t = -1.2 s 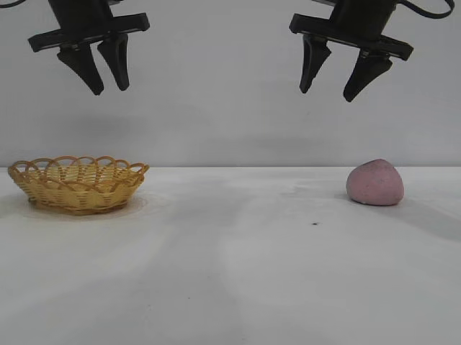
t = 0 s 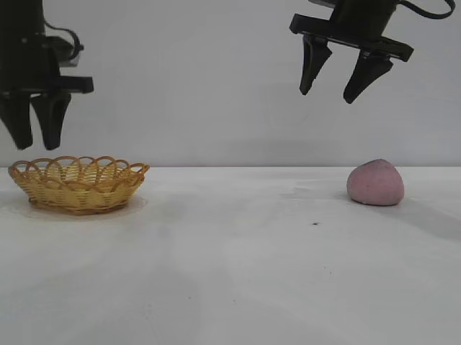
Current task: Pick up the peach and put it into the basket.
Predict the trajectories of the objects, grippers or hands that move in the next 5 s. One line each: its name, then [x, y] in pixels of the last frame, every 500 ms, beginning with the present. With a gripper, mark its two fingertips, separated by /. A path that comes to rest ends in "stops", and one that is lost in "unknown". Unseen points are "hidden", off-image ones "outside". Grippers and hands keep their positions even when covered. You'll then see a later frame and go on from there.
yellow wicker basket: [79, 185] [93, 184] [158, 177] [229, 183] [234, 201] stops
pink peach: [375, 183] [375, 183] [375, 183] [375, 183] [375, 183] [375, 183] [375, 183] [375, 183] [375, 183] [372, 180] [288, 146]
robot's left gripper: [36, 151]/[52, 152] [32, 180]/[48, 181] [113, 165]/[113, 165] [173, 203]/[173, 203] [150, 202]/[185, 184] outside/[23, 172] outside outside stops
robot's right gripper: [311, 100]/[338, 106] [310, 100]/[337, 106] [309, 100]/[336, 106] [310, 101]/[336, 107] [309, 101]/[336, 107] [309, 101]/[335, 107] [310, 103]/[337, 109] [308, 103]/[334, 109] [312, 106]/[339, 112] [354, 180]/[381, 181] [274, 110]/[274, 110]

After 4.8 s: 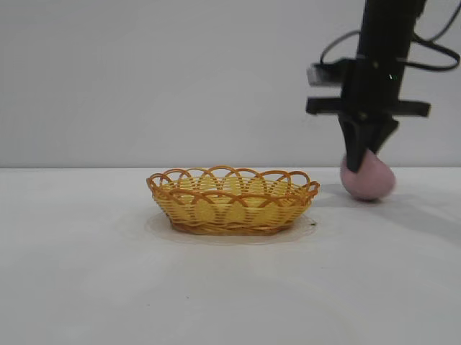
pink peach: [367, 175] [221, 128] [223, 182] [218, 190] stops
robot's right gripper: [354, 176]/[357, 176] [214, 127]/[214, 127] [216, 181]/[234, 181] [324, 147]/[360, 150] [445, 85]/outside outside stops

